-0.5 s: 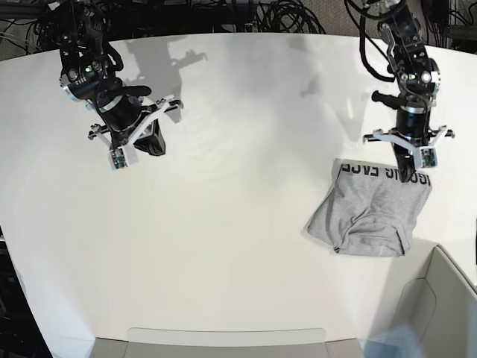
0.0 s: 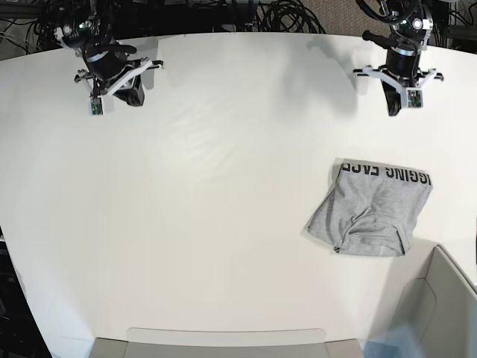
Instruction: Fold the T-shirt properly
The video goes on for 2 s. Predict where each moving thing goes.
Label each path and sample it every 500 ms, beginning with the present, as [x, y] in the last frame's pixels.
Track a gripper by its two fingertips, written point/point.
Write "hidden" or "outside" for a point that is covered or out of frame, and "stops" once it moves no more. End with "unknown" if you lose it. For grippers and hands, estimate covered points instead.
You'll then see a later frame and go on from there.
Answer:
robot's left gripper: [379, 107]/[379, 107] [361, 46]/[360, 46] outside outside [346, 0]/[345, 0]
robot's right gripper: [135, 103]/[135, 103] [139, 39]/[139, 39] outside [127, 10]/[126, 10] [94, 37]/[94, 37]

